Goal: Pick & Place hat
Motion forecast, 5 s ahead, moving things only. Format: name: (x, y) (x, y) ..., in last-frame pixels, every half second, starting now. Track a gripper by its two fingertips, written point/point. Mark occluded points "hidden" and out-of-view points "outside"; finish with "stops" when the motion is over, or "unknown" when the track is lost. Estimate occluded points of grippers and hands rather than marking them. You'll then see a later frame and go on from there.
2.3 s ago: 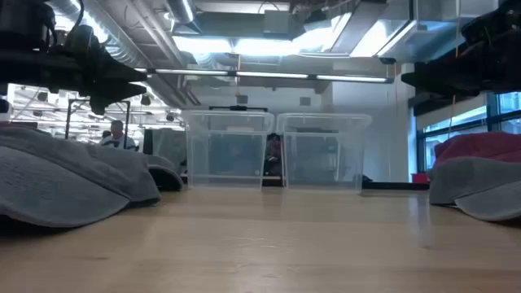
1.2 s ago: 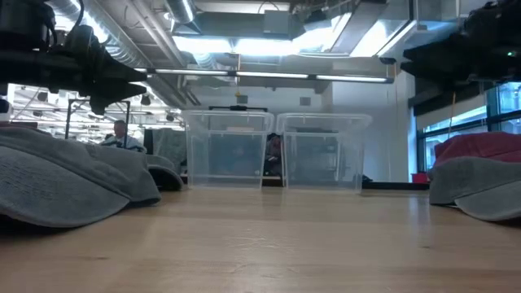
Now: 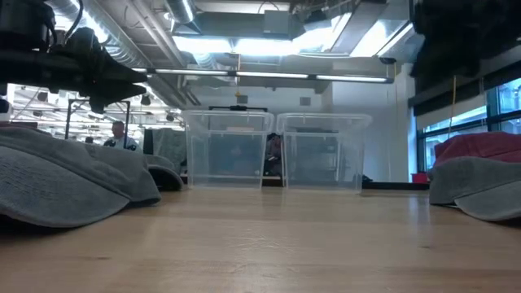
maroon baseball cap: (484, 164) (484, 164) (484, 164) (477, 147) (455, 116) (384, 51) (337, 55) (325, 62) (324, 63) (323, 63) (317, 64)
gray baseball cap: (501, 188) (501, 188) (501, 188) (481, 187) (462, 186) (448, 186) stops
robot's left gripper: (147, 91)/(148, 81) (146, 92)/(148, 84) (146, 92)/(148, 84) (146, 92)/(148, 83) (146, 44)/(141, 28) (181, 43)/(181, 28) (251, 5)/outside (279, 26)/(281, 14) (272, 37)/(276, 29) (272, 32)/(275, 23) (275, 24)/(276, 13)
robot's right gripper: (413, 79)/(419, 91) (457, 118)/(467, 125) (476, 146)/(484, 145) (472, 145)/(472, 144) (431, 88)/(431, 88) (357, 5)/(357, 5) (318, 20)/(318, 20) (306, 23)/(306, 23) (308, 23)/(308, 23) (304, 25)/(304, 25) (303, 24)/(303, 24)

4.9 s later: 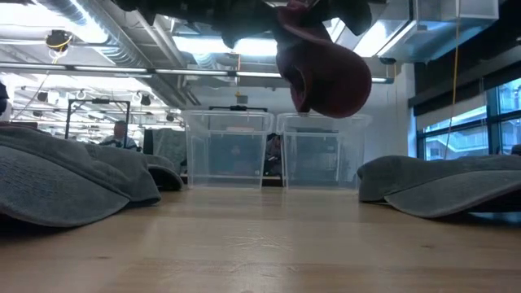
maroon baseball cap: (322, 63) (299, 64) (273, 65) (249, 57) (234, 36) (242, 31) (267, 35) (293, 40) (314, 60) (324, 111) (317, 141)
robot's left gripper: (275, 25)/(275, 14) (277, 14)/(278, 3) (275, 13)/(275, 13) outside outside outside outside outside (222, 42)/(220, 37) stops
robot's right gripper: (303, 24)/(303, 24) (299, 24)/(299, 24) (295, 24)/(295, 22) outside/(310, 7) (291, 1)/(281, 10) (288, 9)/(281, 16) (293, 23)/(292, 23) (310, 10)/(309, 11) (329, 26)/(330, 26) (325, 85)/(325, 84) (319, 114)/(320, 113)

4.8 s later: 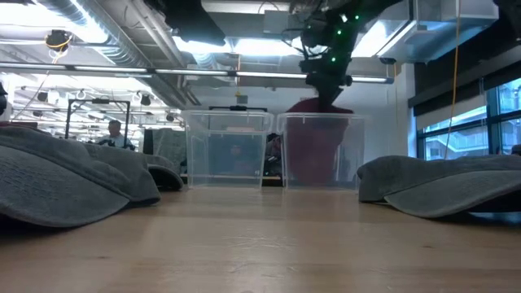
gray baseball cap: (448, 186) (448, 186) (448, 186) (448, 186) (448, 186) (448, 186) (448, 186) (448, 186) (448, 186) (439, 185) (436, 185)
robot's left gripper: (224, 45)/(223, 40) (224, 45)/(223, 39) (223, 46)/(222, 40) (221, 58)/(219, 52) (226, 80)/(225, 76) (212, 68)/(212, 64) (194, 50)/(193, 43) (197, 54)/(195, 47) stops
robot's right gripper: (321, 111)/(322, 111) (317, 113)/(319, 112) (313, 115)/(318, 114) (305, 113)/(311, 112) (309, 120)/(314, 119) (303, 90)/(307, 92) (319, 66)/(321, 69) (414, 138)/(409, 140) (484, 187)/(478, 189) (464, 209)/(457, 203) (462, 210)/(462, 210)

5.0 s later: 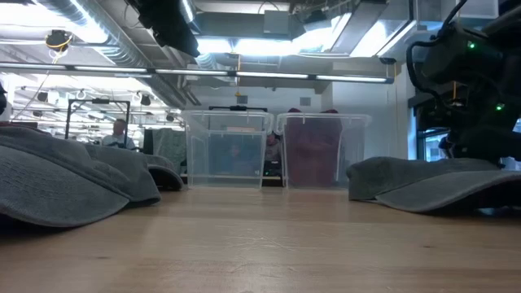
gray baseball cap: (436, 185) (427, 182) (370, 148) (329, 134) (304, 127) (296, 125) (283, 99) (255, 61) (233, 83) (233, 122) (233, 135)
robot's left gripper: (198, 56)/(197, 49) (198, 56)/(197, 49) (223, 41)/(225, 31) (273, 59)/(275, 47) (281, 71)/(281, 61) (280, 66)/(280, 64) (278, 47)/(277, 45) outside (239, 38)/(239, 38) (241, 94)/(241, 94) (236, 106)/(236, 106)
robot's right gripper: (462, 210)/(462, 210) (423, 177)/(423, 176) (360, 94)/(360, 94) (330, 60)/(330, 60) (320, 64)/(320, 64) (317, 60)/(317, 60) (329, 62)/(326, 61) (371, 61)/(364, 62) (375, 47)/(369, 51) (374, 73)/(369, 73) (369, 73)/(365, 73)

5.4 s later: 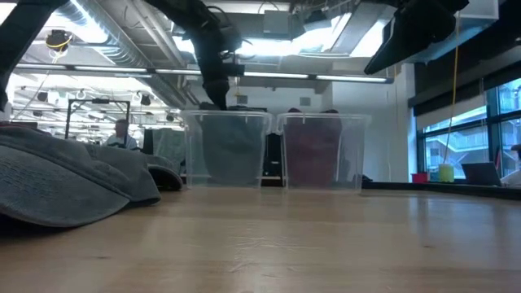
clear plastic bin: (225, 149) (221, 148) (217, 148) stops
robot's left gripper: (224, 112)/(225, 113) (217, 117)/(219, 120) (212, 114)/(216, 117) (208, 118)/(212, 119) (207, 119)/(211, 119) (205, 107)/(210, 106) (175, 88)/(181, 86) (140, 101)/(148, 100) (119, 161)/(127, 162) (103, 180)/(112, 182) (105, 184)/(106, 184)

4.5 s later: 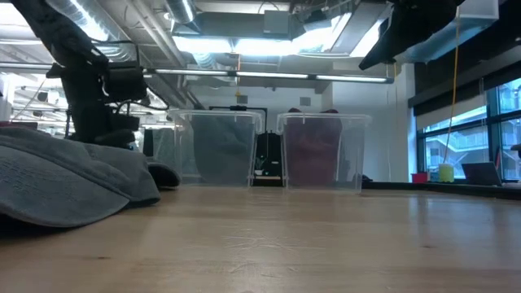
gray baseball cap: (132, 169) (130, 168) (133, 160) (137, 105) (176, 53) (212, 65) (231, 81) (225, 105) (223, 123) (224, 125) (224, 128)
robot's left gripper: (103, 180)/(112, 182) (105, 184)/(106, 184) (134, 152)/(134, 152) (149, 90)/(149, 90) (179, 33)/(179, 33) (227, 41)/(227, 41) (232, 50)/(232, 50) (221, 80)/(221, 80) (223, 104)/(224, 104) (222, 106)/(224, 107) (218, 104)/(227, 106)
robot's right gripper: (365, 65)/(360, 68) (365, 65)/(360, 68) (366, 65)/(361, 69) (366, 66)/(361, 69) (367, 66)/(361, 69) (367, 67)/(362, 69) (377, 91)/(371, 91) (366, 79)/(359, 81) stops

